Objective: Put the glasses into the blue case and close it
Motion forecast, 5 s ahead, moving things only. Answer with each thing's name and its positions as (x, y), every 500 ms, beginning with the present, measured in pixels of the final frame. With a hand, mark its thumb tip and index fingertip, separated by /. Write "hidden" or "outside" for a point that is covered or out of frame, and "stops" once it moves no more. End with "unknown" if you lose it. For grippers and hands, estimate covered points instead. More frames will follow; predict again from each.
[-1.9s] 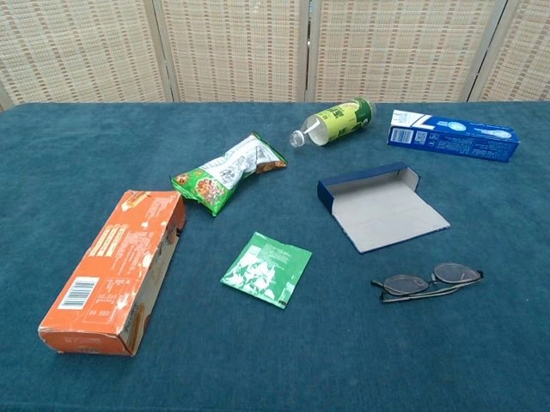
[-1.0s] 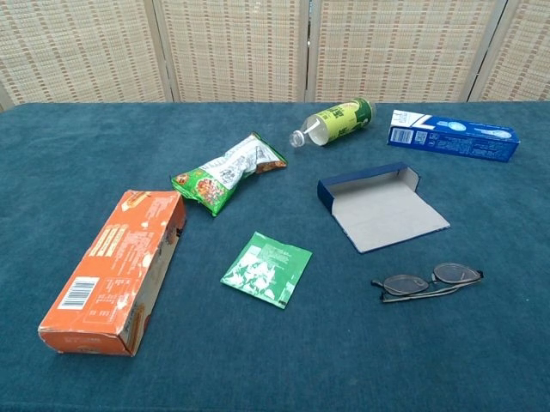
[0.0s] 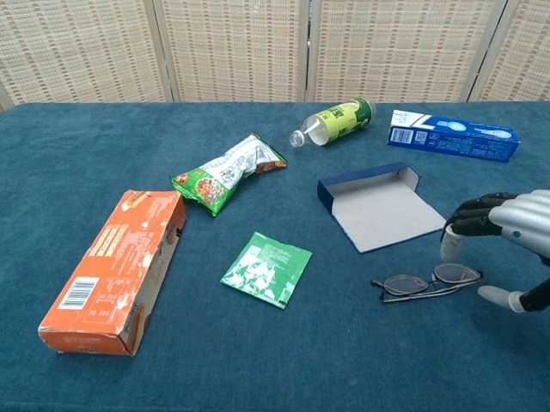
thin-framed eyeglasses: (428, 282) (428, 282) (426, 283) (426, 282) (422, 281) (417, 268) (420, 219) (402, 195) (379, 207) (379, 209) (373, 204)
five-fingered robot hand: (480, 291)/(447, 259) (436, 290)/(411, 269) (427, 290)/(408, 273) (423, 287)/(407, 273) (416, 286)/(402, 273) (409, 268)/(401, 264) (414, 220)/(408, 217) (397, 195)/(389, 189) (378, 205)/(360, 176) (379, 209)/(347, 157) (371, 207)/(331, 142)

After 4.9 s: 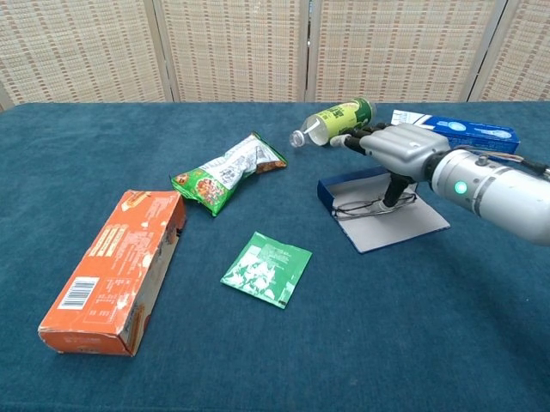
thin-framed eyeglasses: (374, 205) (368, 196) (366, 190) (366, 189) (366, 189) (366, 189) (366, 189) (365, 188) (358, 186) (349, 183) (347, 182)
dark blue glasses case: (382, 205) (380, 205) (380, 205) (380, 205) (380, 205) (380, 205) (380, 205) (379, 204) (372, 202) (357, 191) (353, 187)
five-fingered robot hand: (372, 208)/(331, 142) (365, 199)/(328, 137) (363, 191)/(330, 130) (369, 190)/(335, 128) (401, 205)/(362, 138) (437, 224)/(393, 153) (441, 230)/(397, 162) (439, 231)/(393, 165) (430, 227)/(385, 162) (414, 210)/(376, 161) (391, 206)/(374, 186)

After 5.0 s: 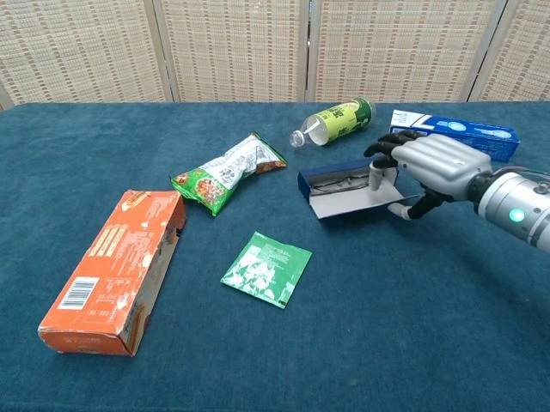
thin-framed eyeglasses: (347, 182) (347, 182) (363, 194) (407, 226) (403, 222) (386, 208) (382, 206) hidden hidden hidden hidden
dark blue glasses case: (353, 187) (353, 186) (370, 198) (415, 226) (410, 221) (392, 204) (383, 199) (382, 202) (382, 202) (380, 202) (381, 207)
five-fingered robot hand: (389, 206)/(374, 188) (387, 203)/(381, 191) (405, 209)/(403, 200) (461, 230)/(458, 222) (446, 215)/(445, 209) (418, 190)/(416, 185) (398, 178)/(392, 166) (394, 183)/(362, 131) (416, 205)/(376, 156) (399, 209)/(379, 180) (410, 224)/(365, 153)

